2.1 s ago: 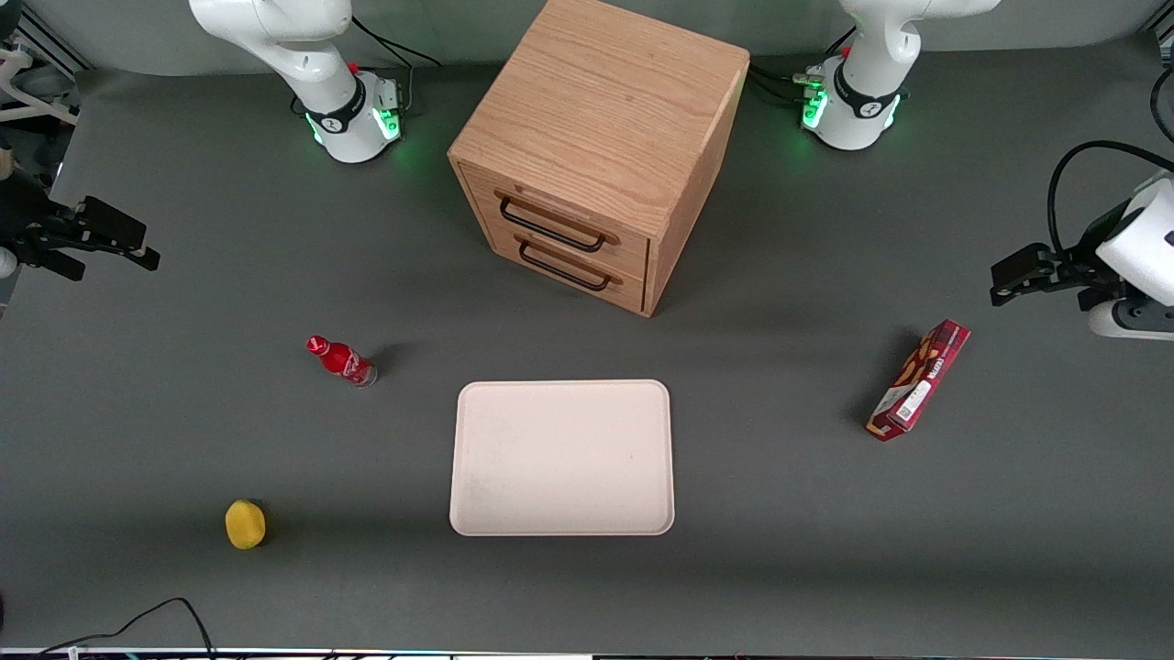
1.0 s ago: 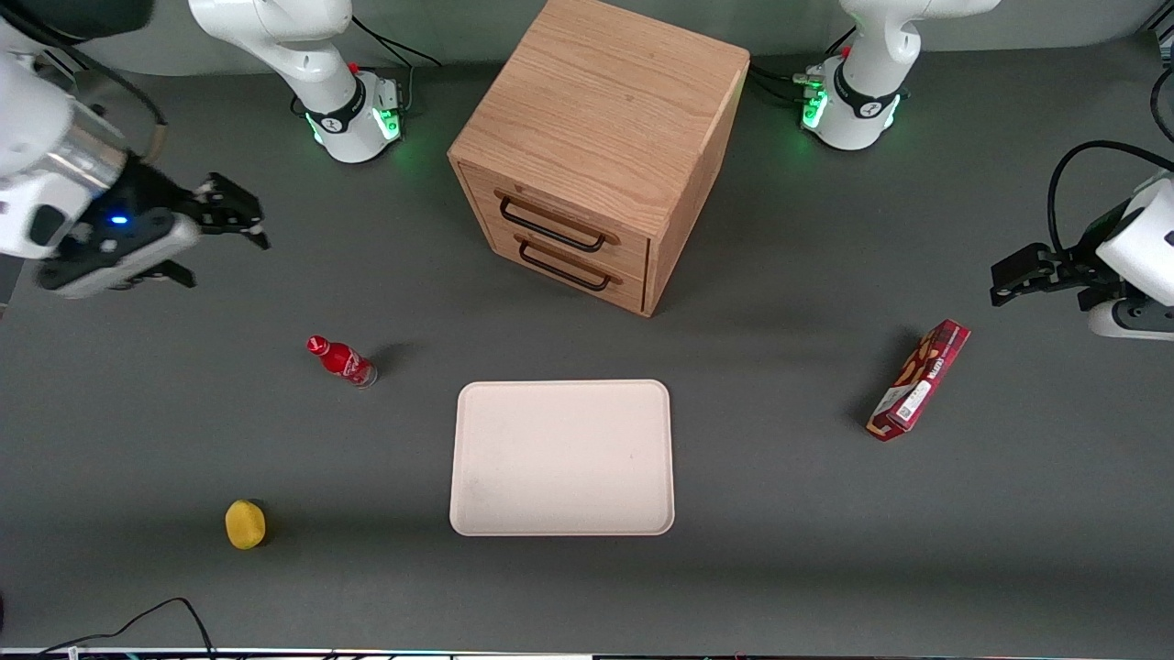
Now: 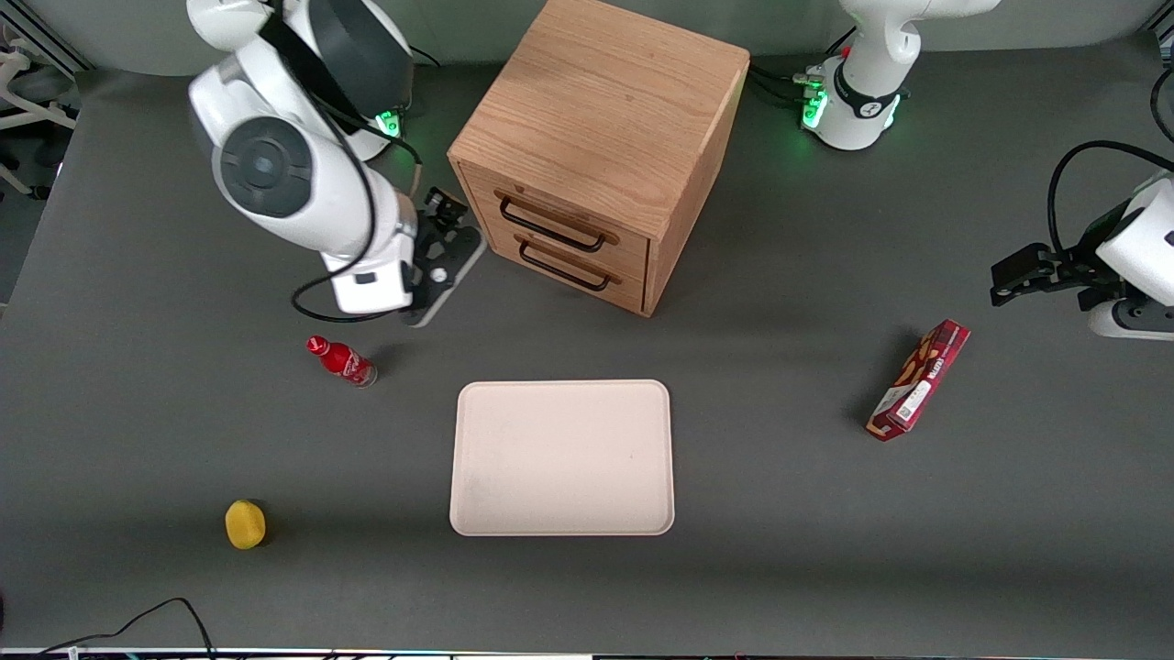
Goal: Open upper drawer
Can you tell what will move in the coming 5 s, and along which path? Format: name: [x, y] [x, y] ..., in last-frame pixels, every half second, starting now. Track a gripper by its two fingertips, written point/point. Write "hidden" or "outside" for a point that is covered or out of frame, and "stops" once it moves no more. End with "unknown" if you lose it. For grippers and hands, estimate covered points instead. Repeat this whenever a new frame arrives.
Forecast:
gripper: [417, 285]/[458, 233] [458, 292]/[492, 240] [491, 290]/[522, 238] [509, 286]/[540, 235] [516, 283]/[546, 232] [522, 274]/[550, 224] [522, 272]/[550, 221] [523, 274]/[551, 225] [525, 280]/[553, 231] [523, 282]/[552, 233] [508, 305]/[538, 258]

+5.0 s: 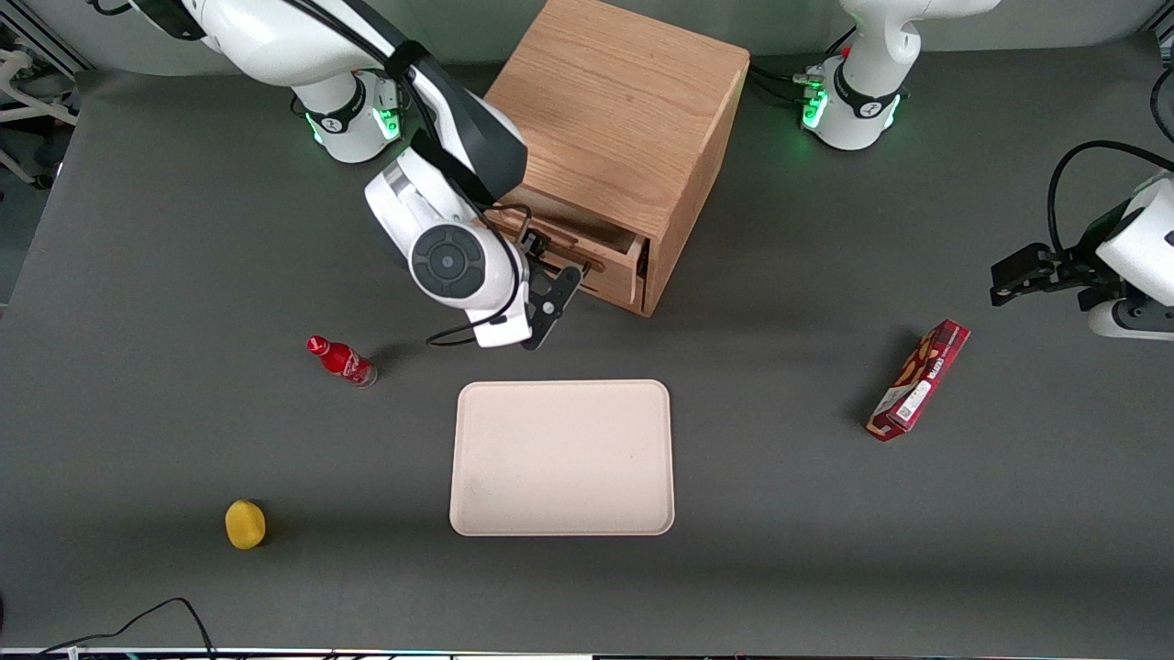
upper wooden drawer: [574, 178] [566, 192] [559, 206] [551, 219] [545, 231] [538, 242] [531, 256] [526, 267] [521, 275] stops
gripper: [508, 305]/[538, 257] [498, 322]/[528, 274] [487, 334]/[518, 286] [476, 347]/[507, 298] [463, 358]/[496, 310] [453, 368]/[486, 320] [438, 379]/[472, 330] [424, 389]/[459, 340] [413, 397]/[449, 348] [408, 399]/[445, 349] [381, 380]/[422, 327]

